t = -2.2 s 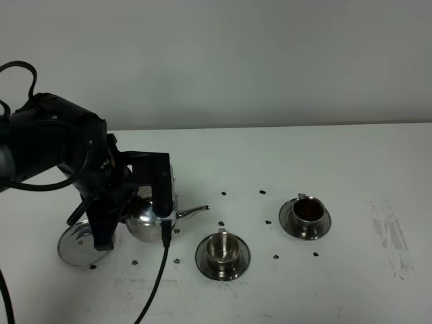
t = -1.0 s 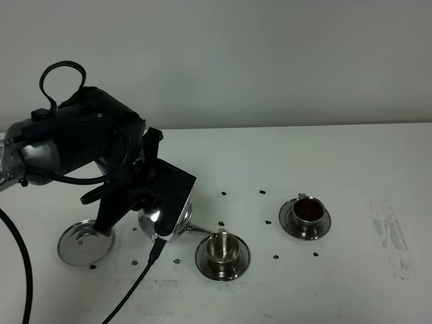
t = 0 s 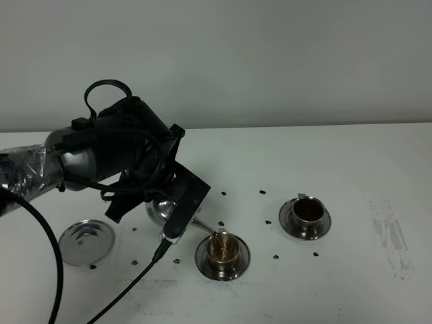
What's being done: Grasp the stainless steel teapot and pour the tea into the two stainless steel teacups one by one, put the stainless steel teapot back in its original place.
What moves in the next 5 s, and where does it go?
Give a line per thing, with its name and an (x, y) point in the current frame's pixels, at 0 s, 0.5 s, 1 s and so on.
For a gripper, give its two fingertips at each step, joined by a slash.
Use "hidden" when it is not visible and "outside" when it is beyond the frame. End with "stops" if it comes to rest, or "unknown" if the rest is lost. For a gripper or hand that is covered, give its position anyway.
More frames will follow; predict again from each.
stainless steel teapot: (170, 202) (171, 199) (173, 195) (173, 192) (174, 191) (175, 192) (177, 195) (177, 202) (185, 205) (168, 203) (152, 209)
black robot gripper: (151, 178)/(146, 186) (154, 174)/(148, 182) (157, 169)/(151, 177) (159, 167)/(153, 174) (160, 165)/(154, 173) (161, 166)/(155, 174) (161, 170)/(155, 178) (156, 180)/(151, 188) (155, 192)/(151, 201) (133, 202)/(133, 211) (122, 218)/(129, 224)

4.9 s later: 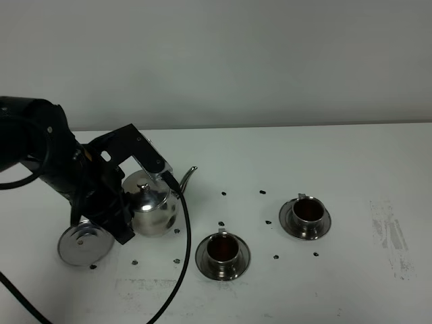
stainless steel teapot: (151, 204) (158, 225) (158, 226) (110, 195) (74, 207) (77, 216) (81, 226) (82, 228) stops
black robot gripper: (119, 212)/(126, 219) (131, 235)/(139, 241) (132, 237)/(140, 243) (86, 208)/(94, 213) (51, 222)/(60, 225) (54, 230)/(64, 233) (58, 240)/(68, 243) (60, 243)/(70, 246) (60, 243)/(70, 246) (59, 244)/(70, 246) (54, 244)/(76, 250)

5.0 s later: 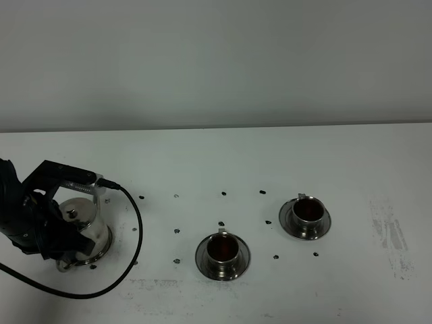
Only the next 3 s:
black robot gripper: (54, 244)/(76, 250) (45, 230)/(69, 236) outside outside outside outside outside

